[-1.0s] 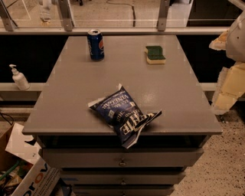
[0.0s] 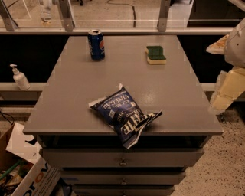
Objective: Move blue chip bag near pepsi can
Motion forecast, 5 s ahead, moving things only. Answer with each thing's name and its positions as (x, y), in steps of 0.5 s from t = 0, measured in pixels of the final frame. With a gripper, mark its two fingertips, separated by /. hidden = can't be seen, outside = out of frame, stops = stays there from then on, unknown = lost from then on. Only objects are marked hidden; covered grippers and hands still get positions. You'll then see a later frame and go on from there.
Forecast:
blue chip bag: (122, 116) (122, 116) (122, 116) (122, 116) (122, 116) (122, 116) (119, 113) (113, 110) (108, 106) (115, 96) (116, 85)
robot gripper: (207, 50)/(214, 113) (188, 61)/(195, 116) (168, 65)/(176, 118) (164, 67)/(173, 119) (155, 70)/(163, 122) (138, 78)/(148, 129) (131, 86)/(139, 126) (129, 94)/(133, 119) (126, 102)/(127, 111) (129, 93)/(129, 99) (127, 82)/(128, 87)

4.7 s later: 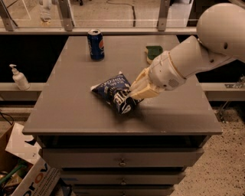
blue chip bag: (117, 93) (116, 82) (115, 70) (117, 62) (122, 60) (124, 58) (120, 57) (116, 56) (115, 59) (114, 62) (114, 62)
blue pepsi can: (96, 45) (96, 45) (96, 45) (96, 45) (96, 45) (94, 45) (91, 46) (87, 46) (85, 47) stops
robot gripper: (129, 90)/(130, 95) (126, 78)/(126, 83) (123, 66)/(123, 71) (123, 57)/(123, 63) (128, 56)/(127, 60) (129, 54)/(129, 58) (125, 53)/(124, 57) (121, 52)/(120, 57) (118, 48)/(119, 61) (118, 42)/(121, 67) (123, 31)/(123, 69)

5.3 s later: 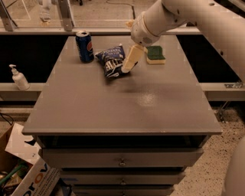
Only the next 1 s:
robot gripper: (126, 24)/(124, 71) (133, 18)/(131, 68) (138, 11)/(136, 64)

